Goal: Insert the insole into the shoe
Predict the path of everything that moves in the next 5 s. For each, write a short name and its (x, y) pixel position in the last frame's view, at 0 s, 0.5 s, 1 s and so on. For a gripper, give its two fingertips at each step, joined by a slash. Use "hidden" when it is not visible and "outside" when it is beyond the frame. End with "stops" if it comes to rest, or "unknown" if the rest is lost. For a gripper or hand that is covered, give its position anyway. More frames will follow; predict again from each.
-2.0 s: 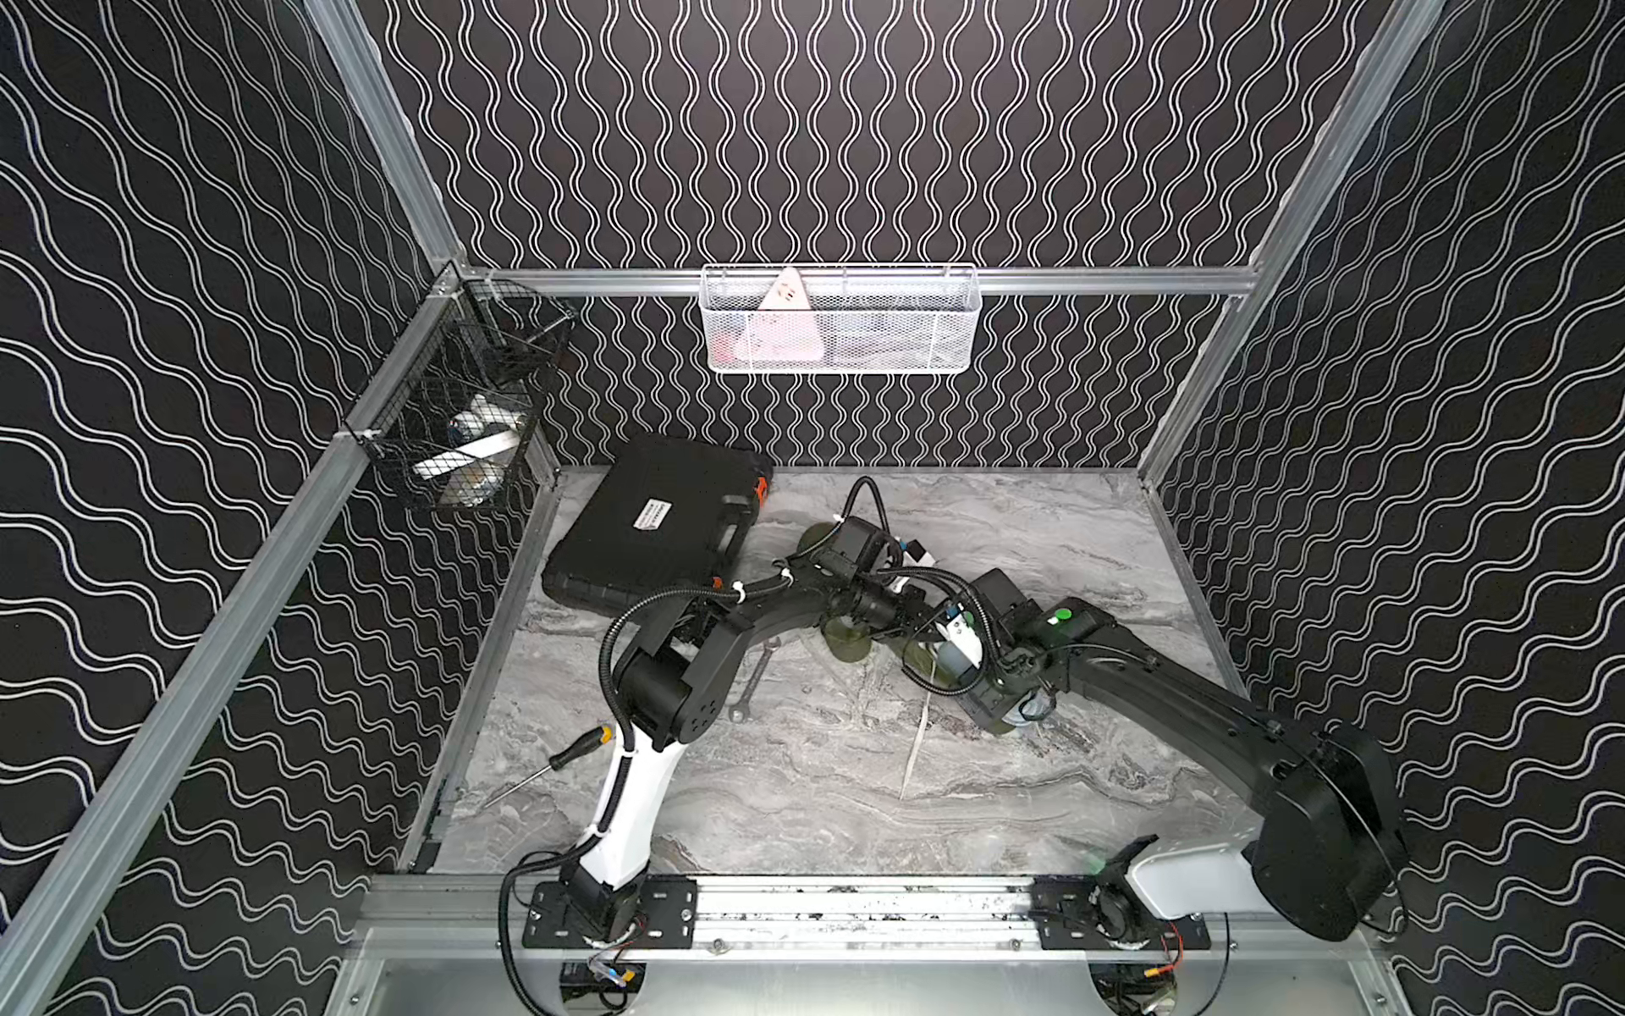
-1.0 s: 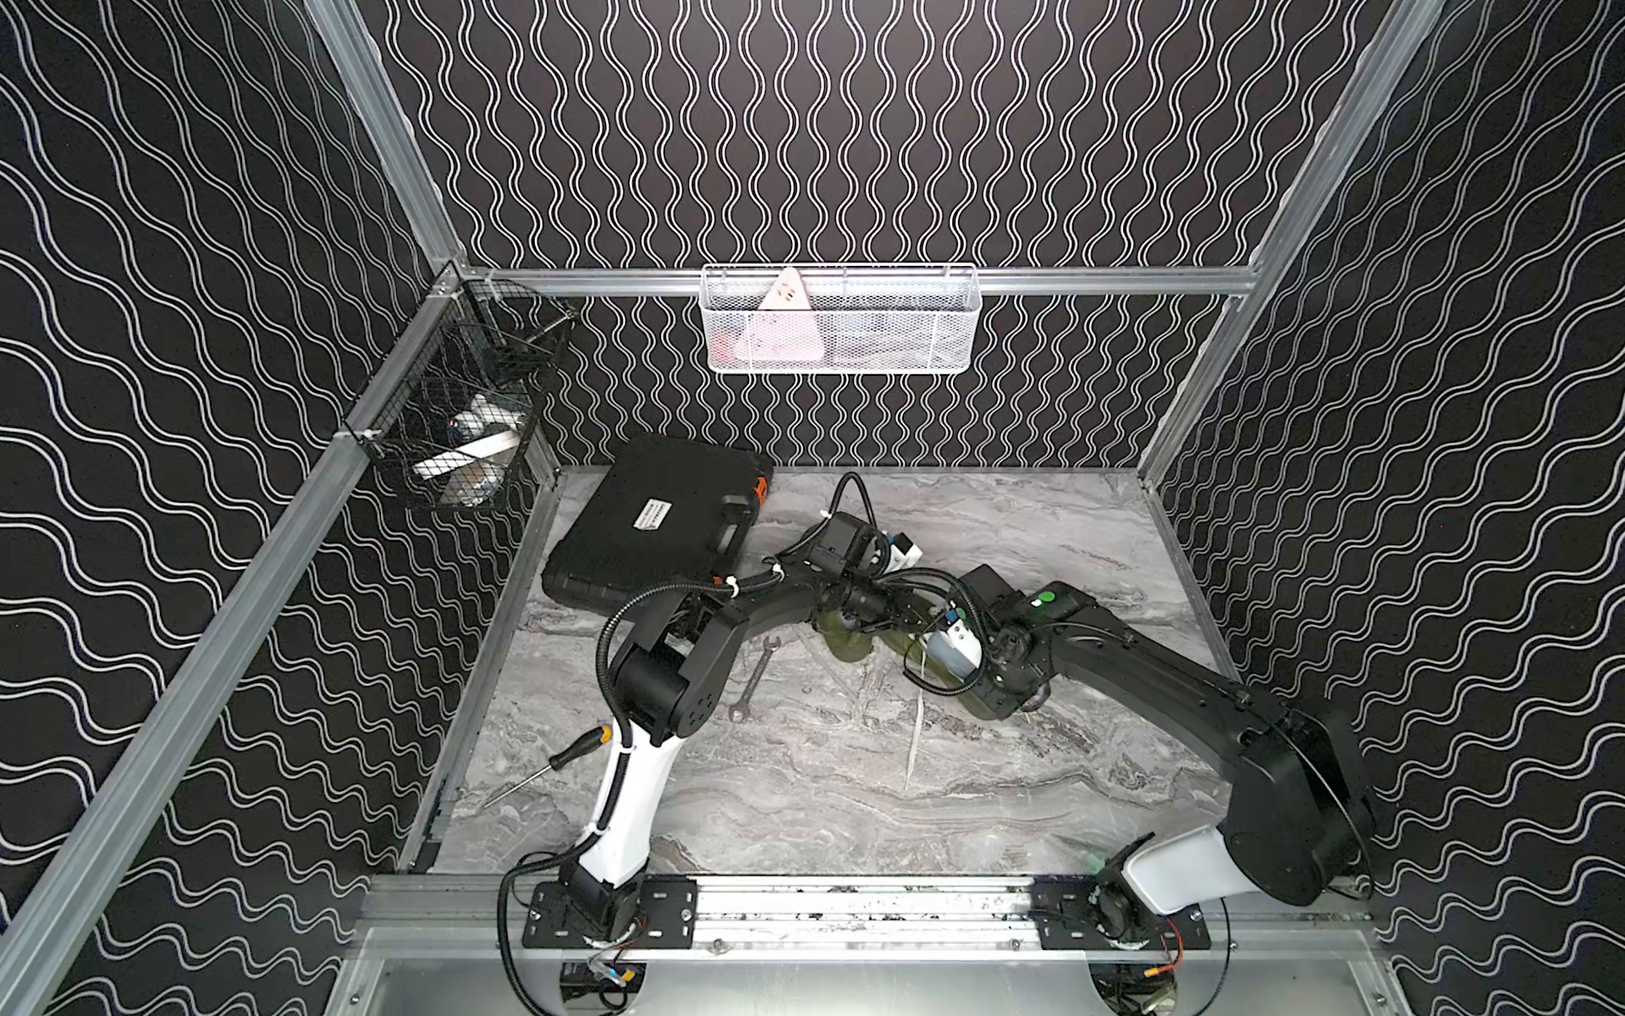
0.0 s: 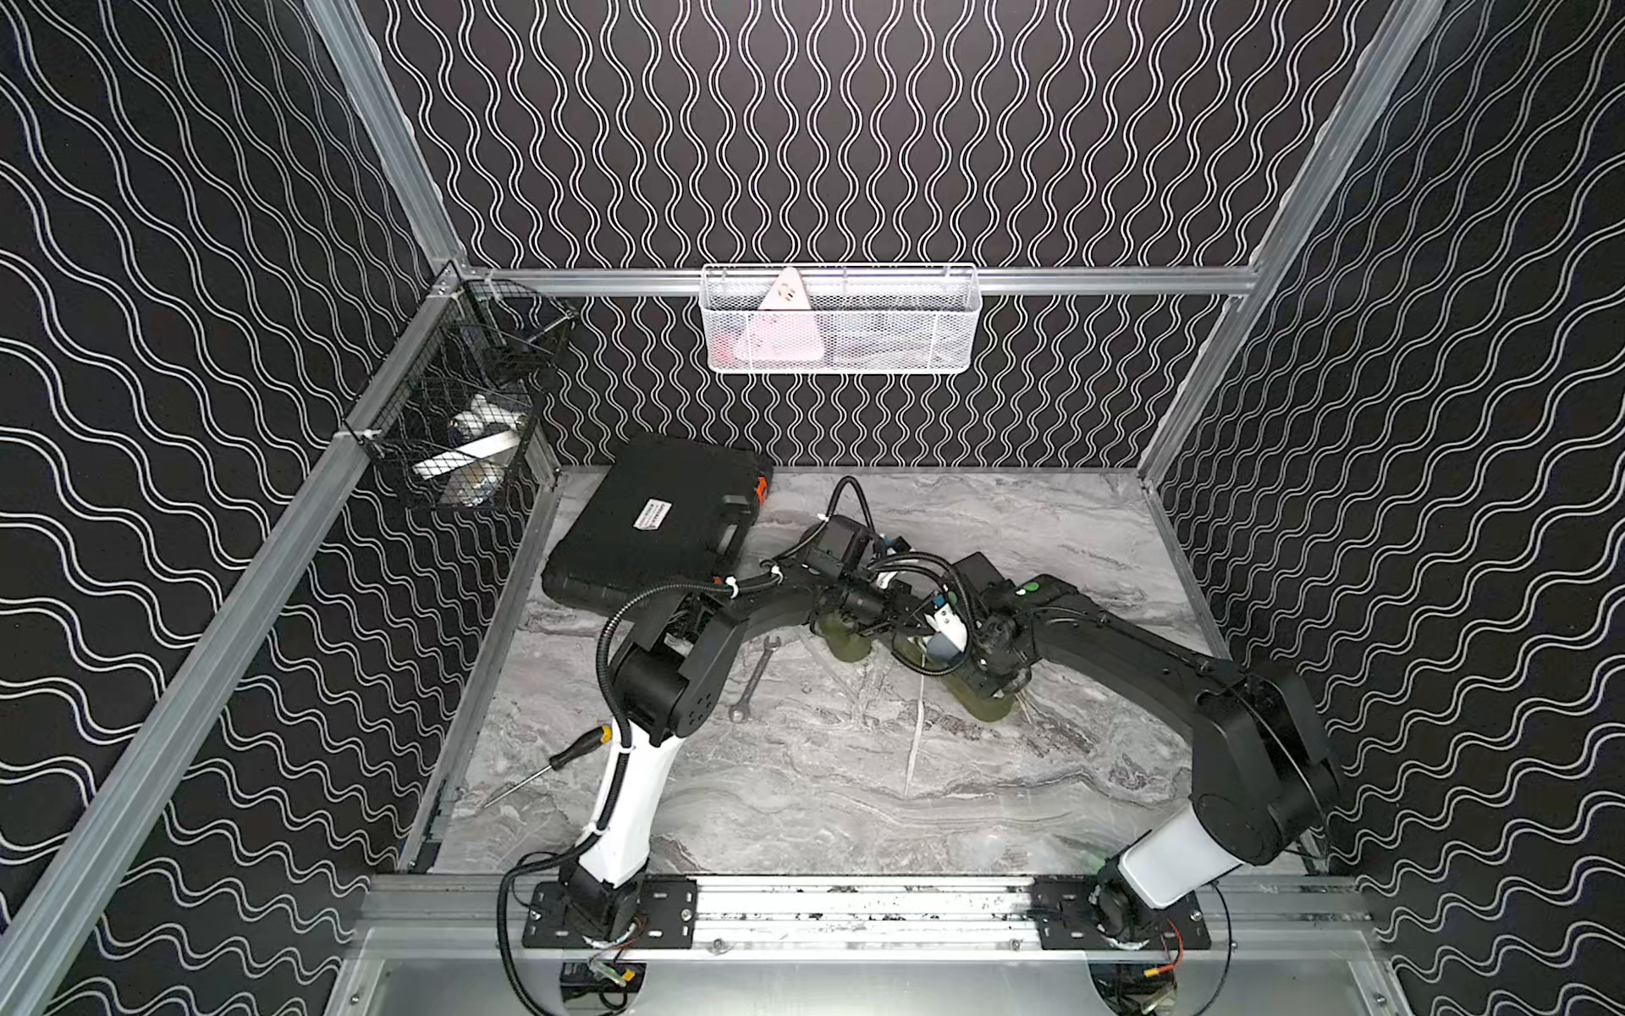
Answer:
robot's right gripper: (974, 680)/(982, 672) (962, 684)/(995, 653) (974, 669)/(1016, 642) (1007, 640)/(1044, 651) (1004, 662)/(1029, 677) (1005, 665)/(1020, 675) (1002, 663)/(1003, 664) (984, 664)/(985, 665) (1003, 676)/(1007, 678) (1003, 658)/(1028, 668) (983, 667)/(998, 673)

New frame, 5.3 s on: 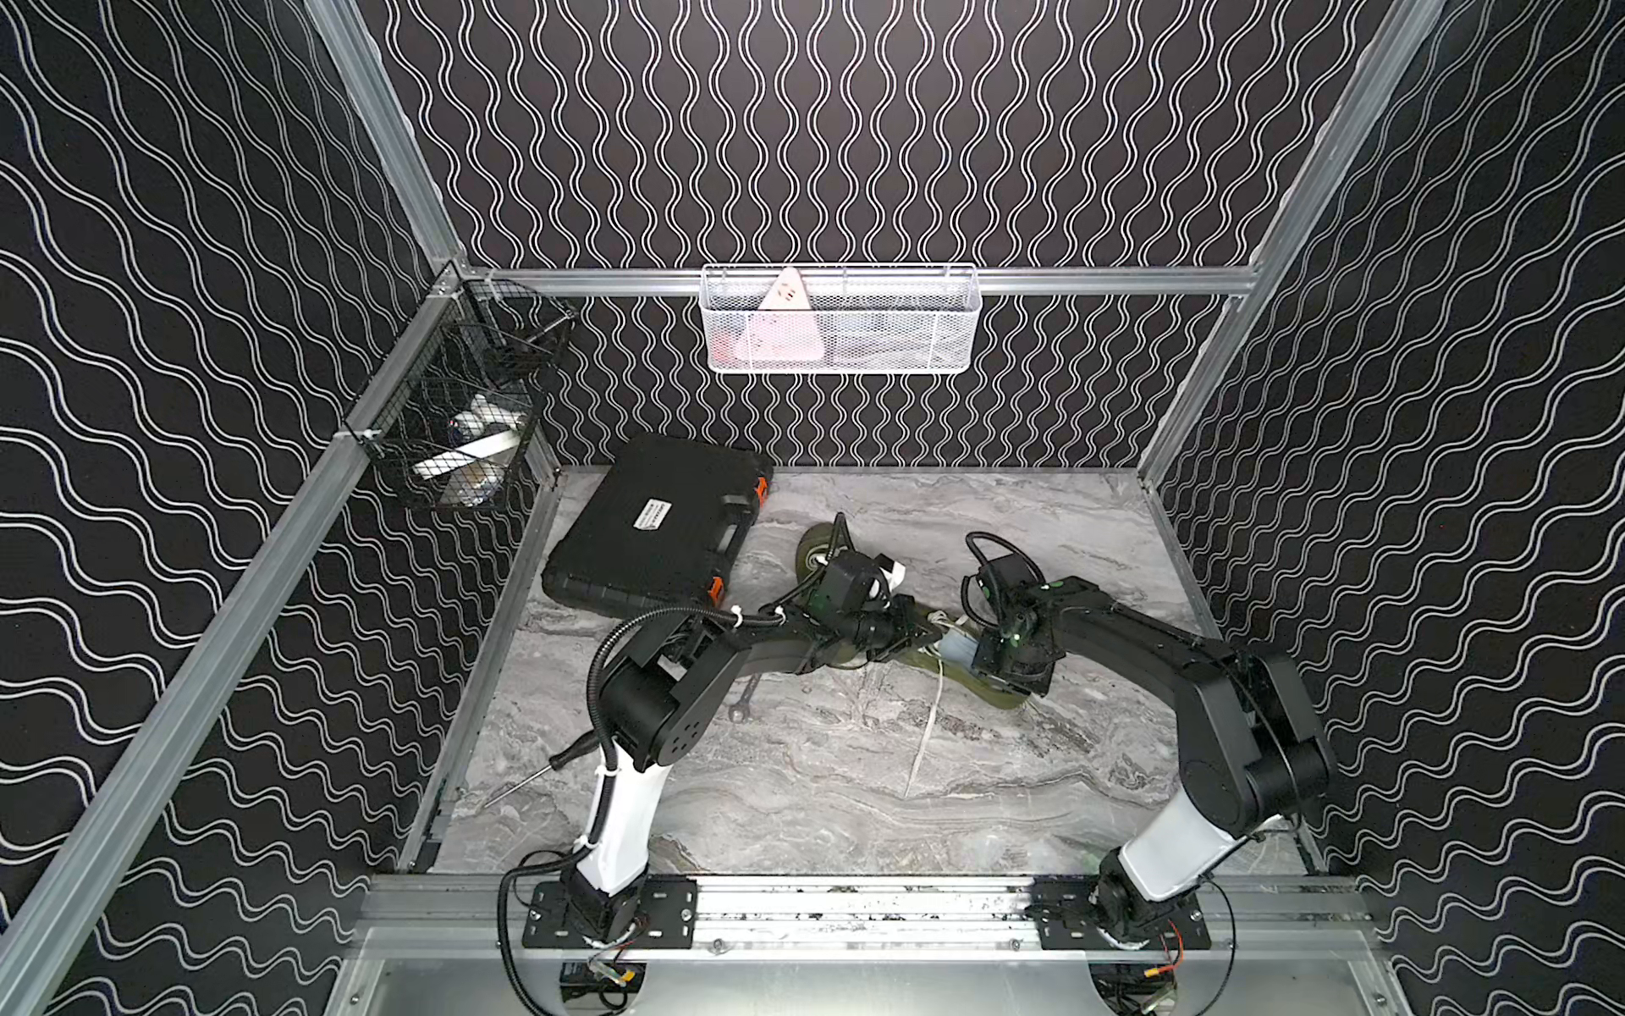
robot's right gripper: (989, 682)/(1004, 688) (992, 667)/(1013, 673) (988, 650)/(1026, 660) (984, 648)/(1024, 661) (981, 655)/(1022, 666) (978, 647)/(1019, 657) (970, 649)/(1011, 659) (974, 641)/(1015, 654) (986, 639)/(1024, 655) (976, 643)/(1004, 652) (985, 647)/(1020, 658)

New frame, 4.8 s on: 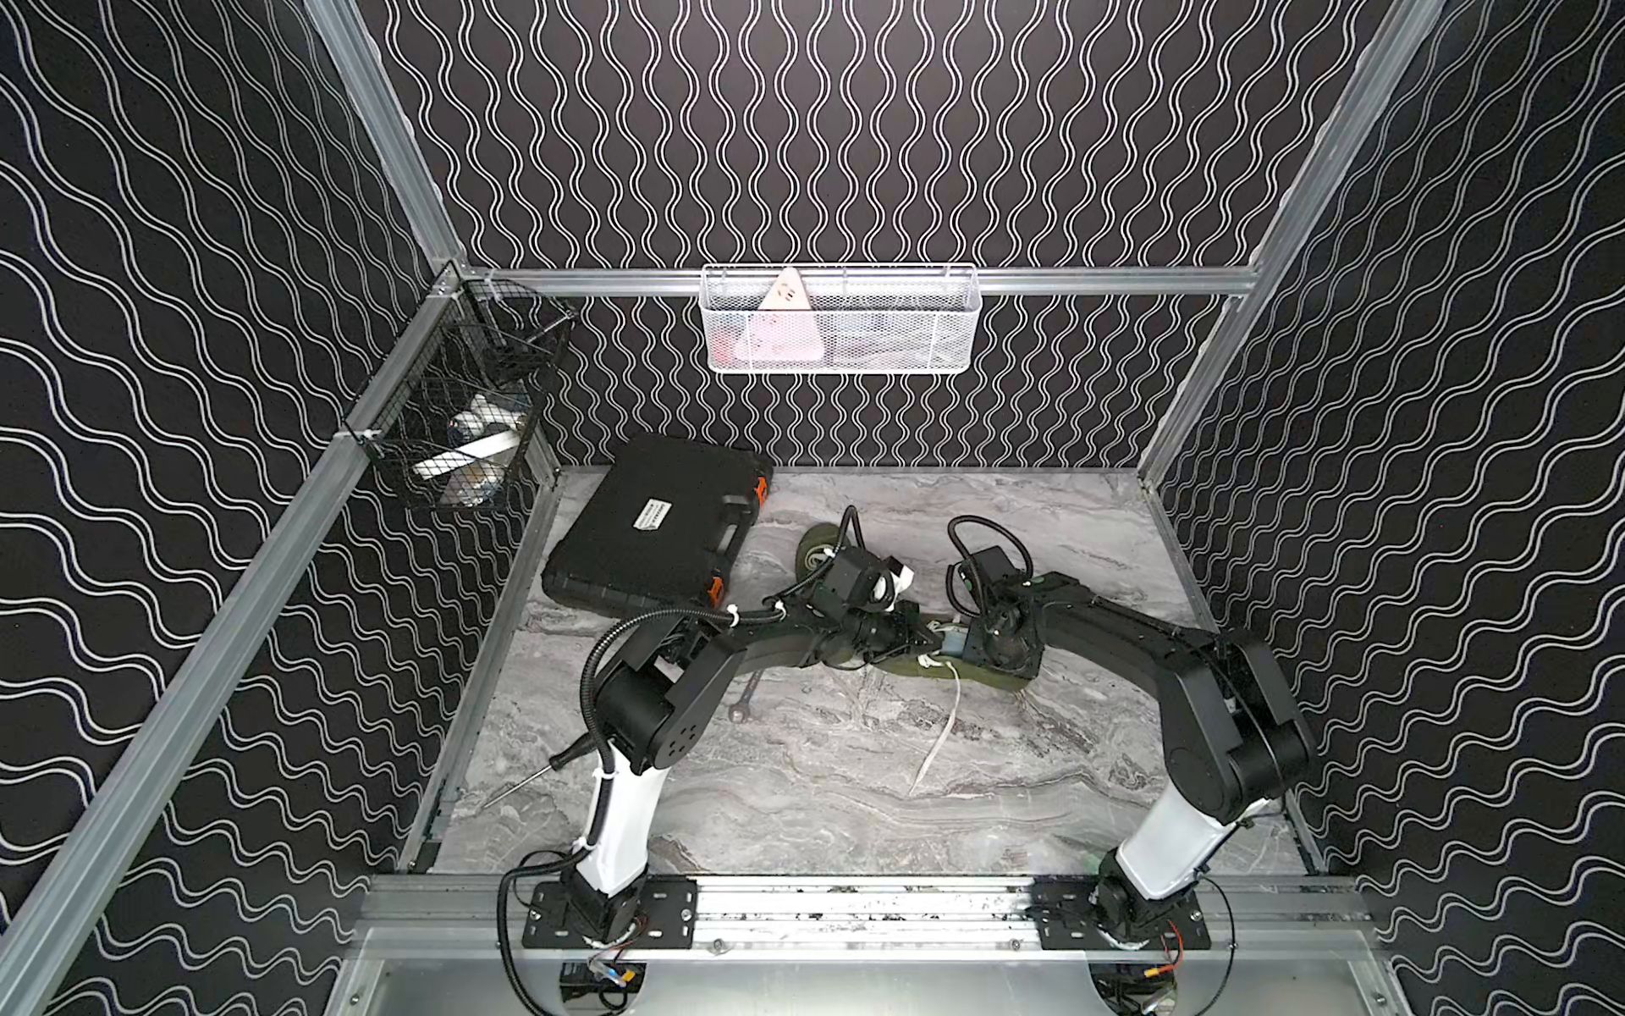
robot's left gripper: (939, 645)/(940, 644) (939, 645)/(940, 645) (937, 647)/(938, 646) (943, 646)/(944, 646) (954, 666)/(968, 669) (963, 647)/(982, 652) (888, 623)/(909, 624) (825, 608)/(845, 606) (811, 603)/(832, 600) (802, 610)/(823, 606) (796, 608)/(817, 604)
robot's right gripper: (978, 658)/(1010, 667) (989, 663)/(1021, 674) (977, 678)/(1008, 688) (978, 659)/(1010, 671) (1020, 636)/(1057, 652) (1026, 641)/(1069, 652) (1006, 656)/(1047, 649) (973, 637)/(1008, 624) (999, 664)/(1037, 643) (975, 662)/(998, 647) (986, 649)/(988, 649)

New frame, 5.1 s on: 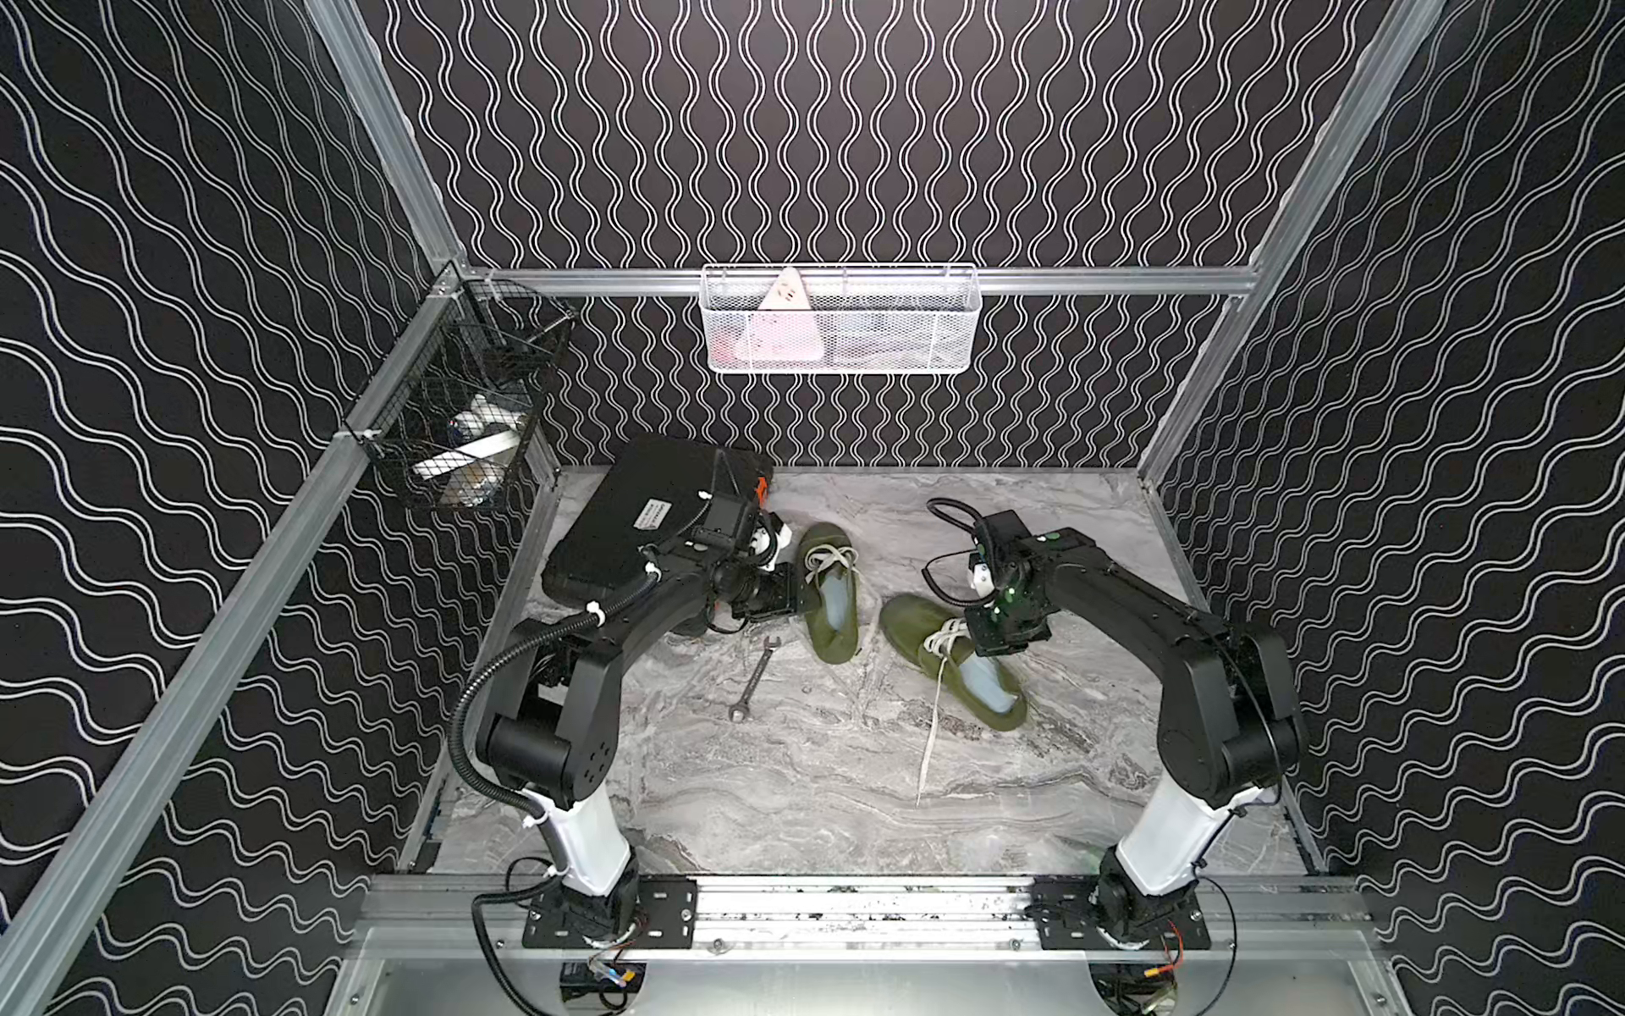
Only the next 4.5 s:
light blue insole: (960, 663) (962, 658) (917, 605) (895, 605) stops
olive green shoe with white laces: (952, 660) (960, 655) (914, 602) (894, 600) stops
robot's left gripper: (796, 608)/(817, 604) (794, 609)/(816, 605) (791, 615)/(812, 610) (790, 613)/(811, 609) (789, 614)/(811, 609) (774, 602)/(822, 594) (699, 578)/(758, 581) (629, 638)/(692, 638) (644, 607)/(706, 609) (641, 600)/(702, 599)
robot's right gripper: (987, 651)/(989, 651) (992, 659)/(993, 660) (938, 609)/(939, 610) (906, 609)/(907, 610) (895, 605)/(911, 611) (911, 584)/(968, 596) (982, 595)/(1046, 606) (1064, 633)/(1130, 653) (1063, 612)/(1123, 632) (1059, 601)/(1119, 620)

